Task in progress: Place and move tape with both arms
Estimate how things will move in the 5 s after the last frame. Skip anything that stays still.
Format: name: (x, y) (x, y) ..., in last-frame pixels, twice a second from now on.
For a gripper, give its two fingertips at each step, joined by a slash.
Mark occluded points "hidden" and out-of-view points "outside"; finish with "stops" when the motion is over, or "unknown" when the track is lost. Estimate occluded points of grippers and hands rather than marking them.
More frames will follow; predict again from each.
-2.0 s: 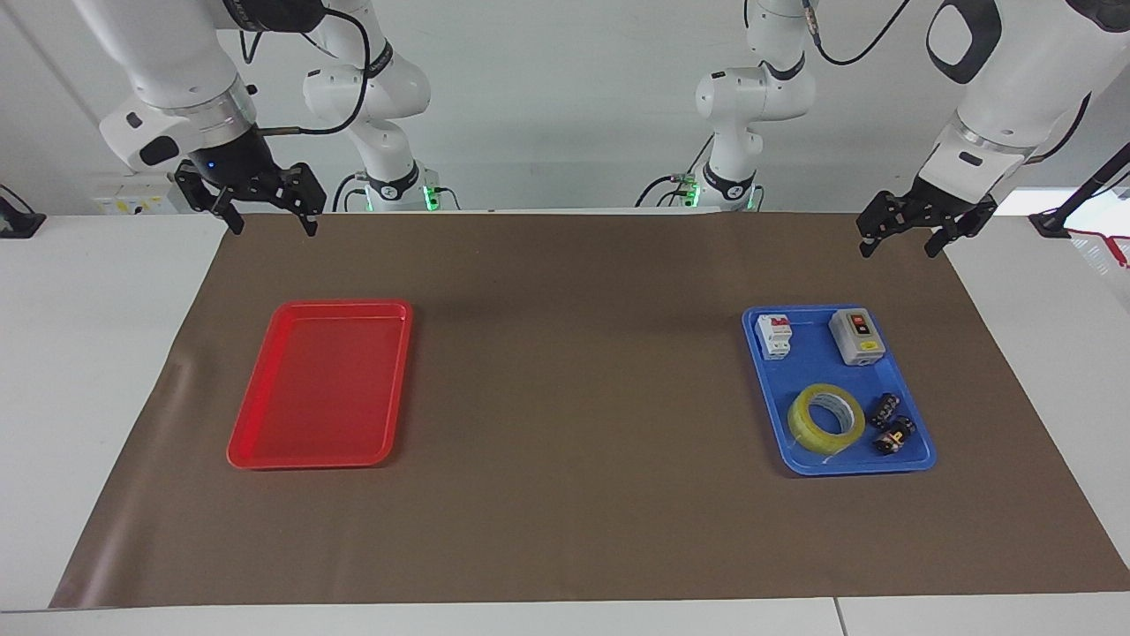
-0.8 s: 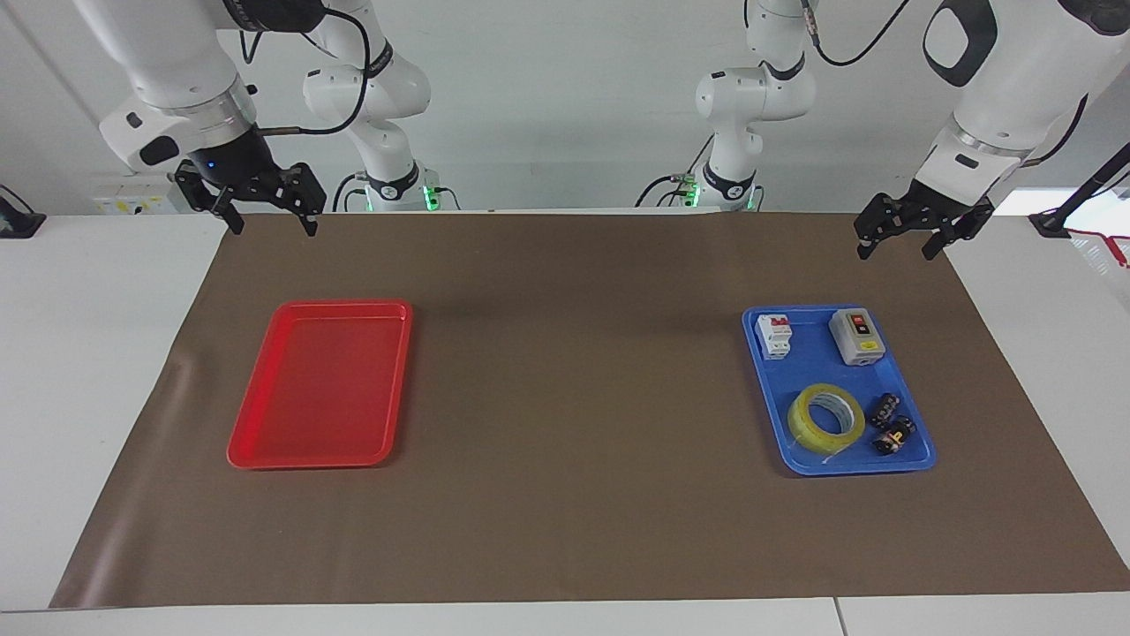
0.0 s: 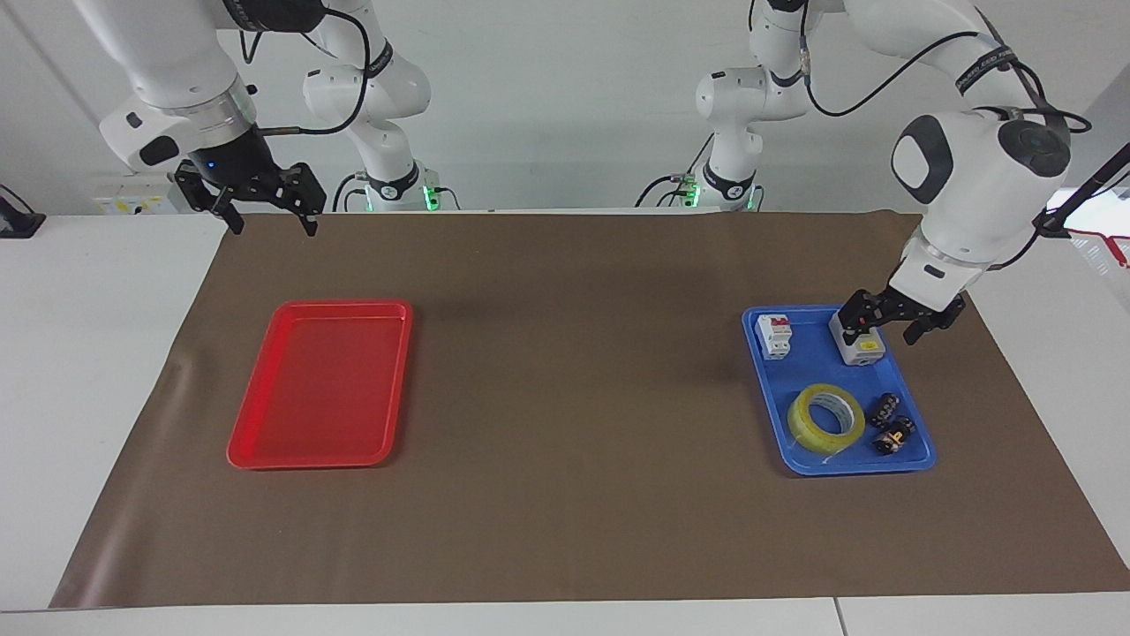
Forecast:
yellow tape roll: (826, 417) (826, 417) (826, 417) (826, 417) (829, 414) (830, 402) (776, 389) (665, 381) (590, 377) (572, 376) (572, 376)
robot's left gripper: (852, 340)/(908, 339) (848, 384)/(899, 381) (840, 402)/(887, 395) (829, 406)/(871, 394) (843, 407)/(852, 403) (858, 392)/(867, 387) (799, 383)/(808, 380) (681, 372)/(691, 368) (603, 369)/(612, 365) (586, 370)/(596, 366) (588, 371)/(630, 355)

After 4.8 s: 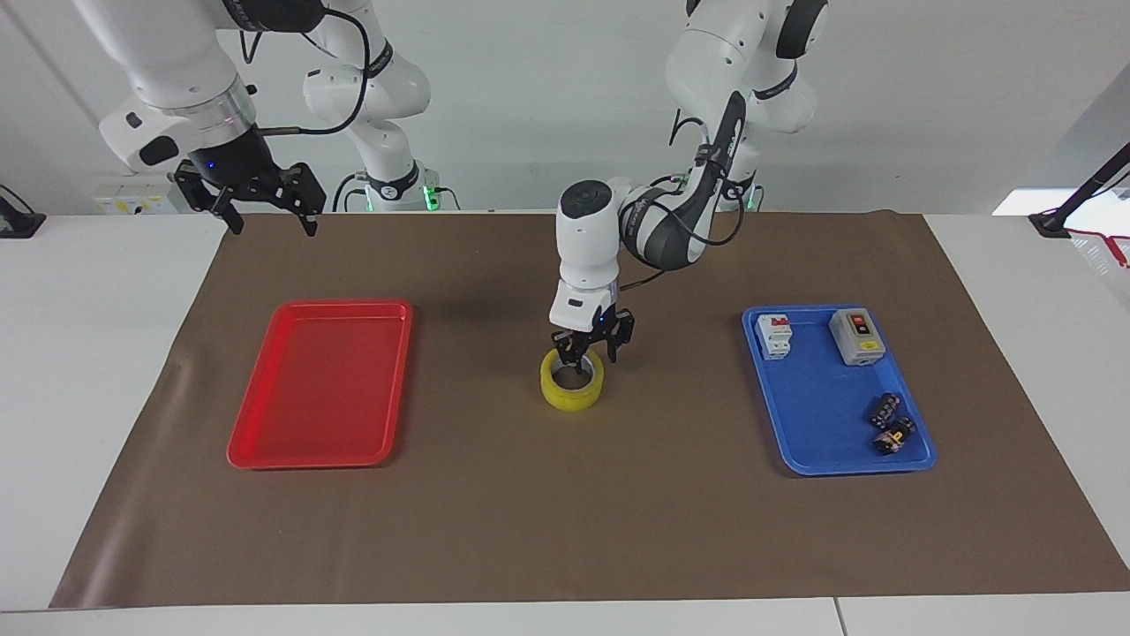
yellow tape roll: (572, 376) (572, 376) (572, 376) (572, 376) (572, 376) (572, 376) (571, 373) (562, 367) (469, 350) (358, 351) (330, 358)
robot's left gripper: (579, 371)/(609, 360) (634, 366)/(681, 349) (743, 336)/(796, 327) (826, 292)/(882, 287) (852, 266)/(910, 262) (866, 241)/(925, 236) stops
robot's right gripper: (240, 228)/(309, 231) (251, 235)/(319, 235) (354, 279)/(419, 268) (476, 339)/(532, 327) (518, 384)/(567, 374) (523, 387)/(569, 373) (532, 390)/(559, 382) (540, 385)/(550, 381) (442, 367)/(455, 364) (313, 366)/(326, 362) (297, 377)/(309, 373)

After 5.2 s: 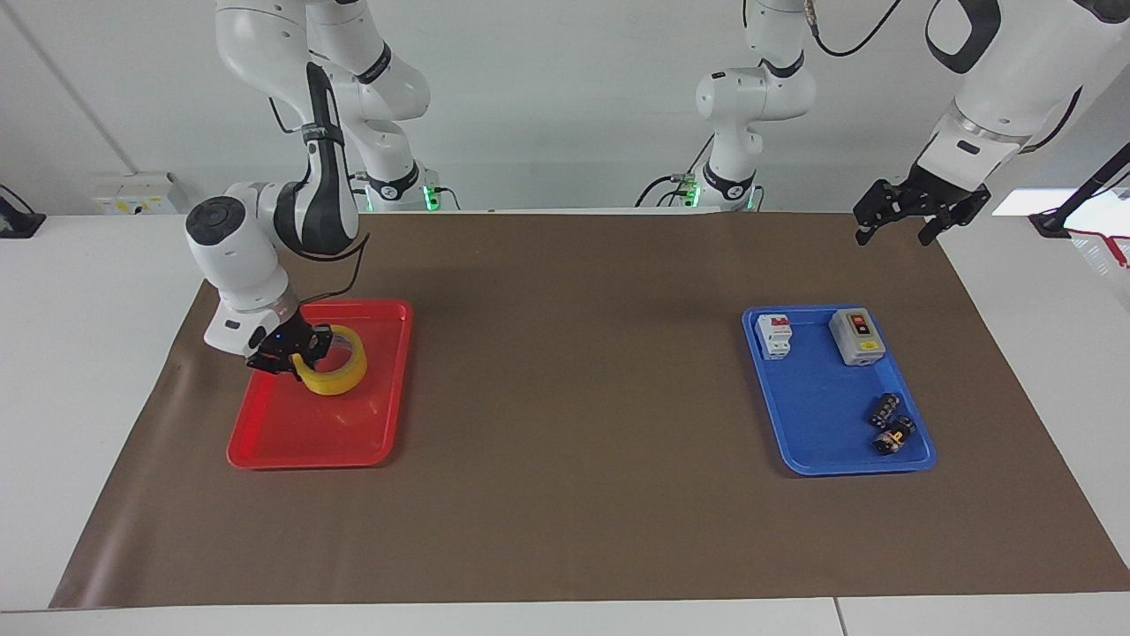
robot's right gripper: (299, 378)/(311, 374) (300, 381)/(312, 377) (283, 386)/(321, 373) (273, 366)/(329, 361) (263, 297)/(323, 302) (234, 234)/(297, 241) (263, 231)/(330, 238) (252, 224)/(321, 230) (242, 228)/(309, 235) stops

